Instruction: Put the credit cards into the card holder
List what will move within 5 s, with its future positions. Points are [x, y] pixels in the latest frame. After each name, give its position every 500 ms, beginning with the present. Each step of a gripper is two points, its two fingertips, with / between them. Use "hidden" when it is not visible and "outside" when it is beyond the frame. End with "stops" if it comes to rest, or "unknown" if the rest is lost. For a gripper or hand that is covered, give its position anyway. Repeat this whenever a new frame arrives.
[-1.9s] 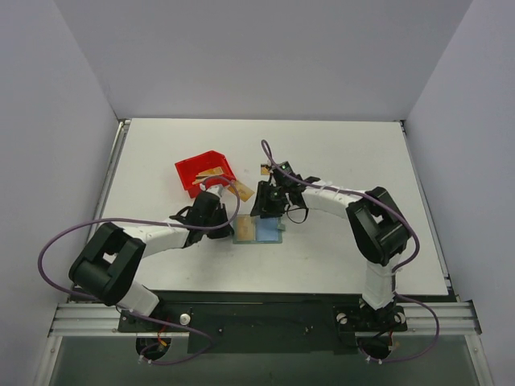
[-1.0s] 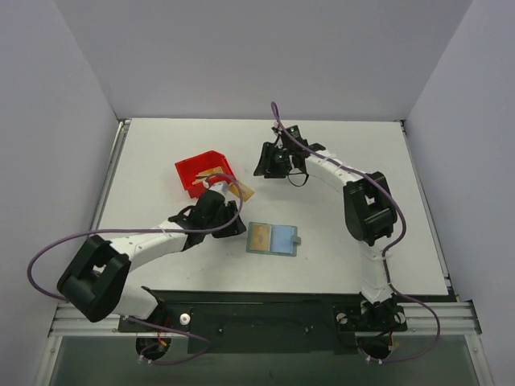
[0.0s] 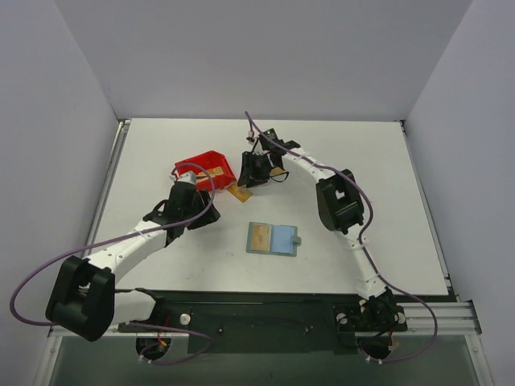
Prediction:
gold credit card: [239, 191] [232, 194] [229, 195] [228, 196] [227, 198] [227, 202] [227, 207] [227, 209] [225, 210] [219, 213] [213, 216]
robot's left gripper: [204, 220]/[219, 214] [203, 220]/[217, 214] [219, 201]/[219, 200] [219, 198]/[220, 197] [220, 197]/[222, 196] [221, 211]/[223, 210] [224, 242]/[226, 241] [205, 235]/[212, 232] [202, 232]/[208, 230] [200, 225]/[204, 223] [194, 224]/[199, 221]
robot's right gripper: [238, 186]/[243, 186] [231, 193]/[236, 193] [230, 197]/[233, 197] [229, 198]/[233, 198] [229, 200]/[233, 200] [231, 211]/[234, 211] [227, 238]/[230, 238] [235, 204]/[238, 204] [234, 199]/[234, 199] [227, 205]/[227, 205] [218, 217]/[219, 217]

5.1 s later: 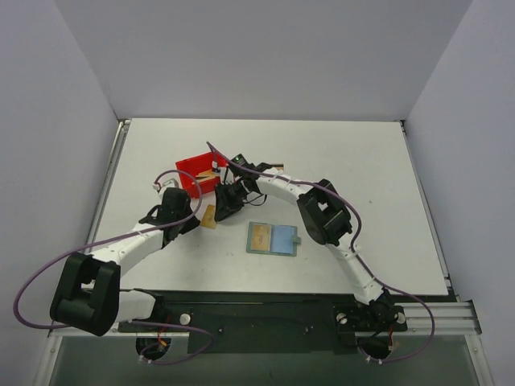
gold credit card: [211, 216] [211, 216] [211, 216] [211, 216] [210, 226] [218, 246] [224, 257] [229, 266] [233, 276] [233, 281] [233, 281]
robot's left gripper: [193, 223]/[198, 221] [193, 222]/[198, 219] [196, 215]/[201, 213] [202, 212]/[206, 210] [204, 218]/[208, 216] [210, 239]/[214, 237] [210, 255]/[214, 253] [217, 261]/[221, 259] [222, 270]/[226, 268] [220, 272]/[224, 270] [217, 274]/[221, 272]
robot's right gripper: [215, 221]/[216, 220] [228, 208]/[228, 208] [223, 201]/[223, 201] [217, 206]/[217, 206] [217, 215]/[217, 215] [219, 233]/[219, 233] [228, 249]/[228, 249] [227, 251]/[227, 251] [230, 263]/[230, 263] [241, 265]/[242, 264] [243, 284]/[250, 283]

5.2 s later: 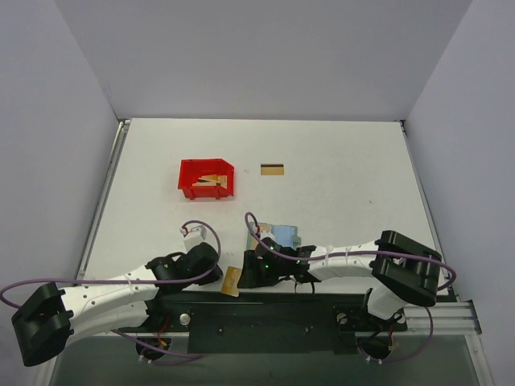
gold credit card: [233, 281] [233, 281] [235, 282] [236, 283] [241, 260] [247, 233] [252, 210] [247, 212] [246, 211] [252, 216] [257, 220]
robot's left gripper: [217, 274]/[221, 272] [223, 274]/[227, 273] [224, 276]/[227, 276] [225, 280]/[229, 279] [220, 281]/[225, 280] [210, 243]/[231, 238] [228, 205]/[241, 201] [241, 203]/[245, 204] [244, 208]/[245, 209] [248, 212]/[248, 212] [255, 218]/[255, 218]
robot's right gripper: [239, 286]/[247, 285] [231, 289]/[238, 290] [238, 295]/[245, 295] [234, 298]/[239, 299] [241, 287]/[241, 287] [253, 260]/[253, 260] [254, 226]/[254, 226] [252, 228]/[252, 228] [252, 227]/[252, 227] [258, 224]/[261, 223] [260, 220]/[262, 219]

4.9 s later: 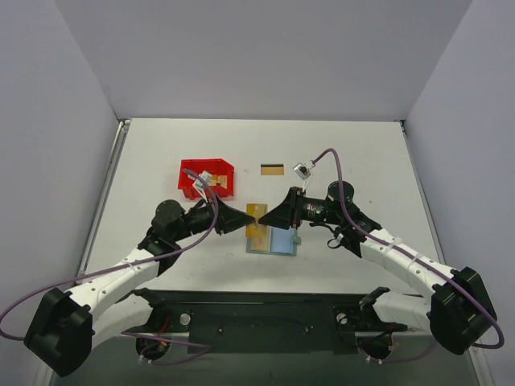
gold credit card: [257, 220] [257, 220] [268, 218] [287, 220] [290, 231] [294, 234] [290, 238] [284, 237] [282, 237] [290, 239] [295, 244]
robot's left gripper: [254, 218]/[254, 218] [255, 217]/[255, 217] [249, 214]/[256, 215] [249, 222]/[251, 222] [258, 231]/[258, 231] [249, 225]/[249, 225] [252, 232]/[252, 232] [253, 231]/[253, 231] stops
robot's right gripper: [260, 220]/[262, 219] [260, 220]/[261, 219] [265, 217]/[265, 217] [292, 224]/[292, 224] [290, 231]/[290, 231] [294, 234]/[294, 234] [290, 237]/[290, 237] [284, 237]/[284, 237] [282, 237]/[282, 237] [290, 238]/[290, 238] [298, 242]/[298, 242]

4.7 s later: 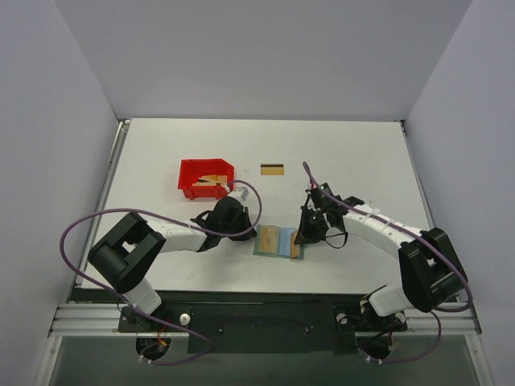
robot's left gripper: [255, 234]/[255, 234] [255, 234]/[255, 234] [255, 235]/[255, 235] [247, 236]/[247, 236] [263, 224]/[263, 224] [280, 241]/[280, 241] [277, 240]/[277, 240] [272, 241]/[272, 241] [278, 229]/[278, 229] [282, 235]/[282, 235] [279, 240]/[279, 240]

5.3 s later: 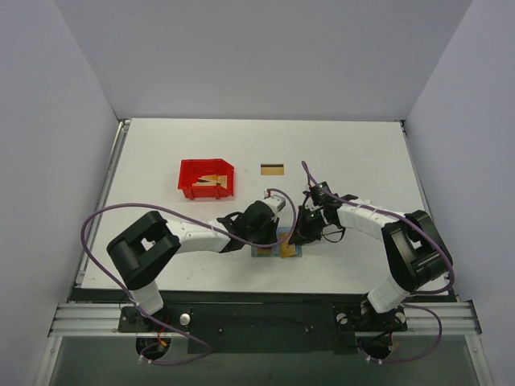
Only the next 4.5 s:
gold credit card: [288, 244] [289, 241] [295, 237] [296, 235] [295, 235] [294, 236] [290, 236] [286, 236] [279, 236] [270, 237]
robot's left gripper: [276, 241]/[276, 241] [275, 242]/[275, 242] [274, 242]/[274, 242] [274, 242]/[274, 242] [274, 242]/[274, 242] [274, 242]/[274, 242] [274, 242]/[274, 242] [267, 239]/[267, 239] [263, 233]/[263, 233] [238, 222]/[238, 222]
robot's right gripper: [290, 243]/[290, 243] [290, 242]/[290, 242] [296, 235]/[296, 235] [298, 237]/[298, 237] [296, 234]/[296, 234] [295, 235]/[295, 235] [290, 235]/[290, 235] [287, 235]/[287, 235] [283, 235]/[283, 235] [269, 237]/[269, 237]

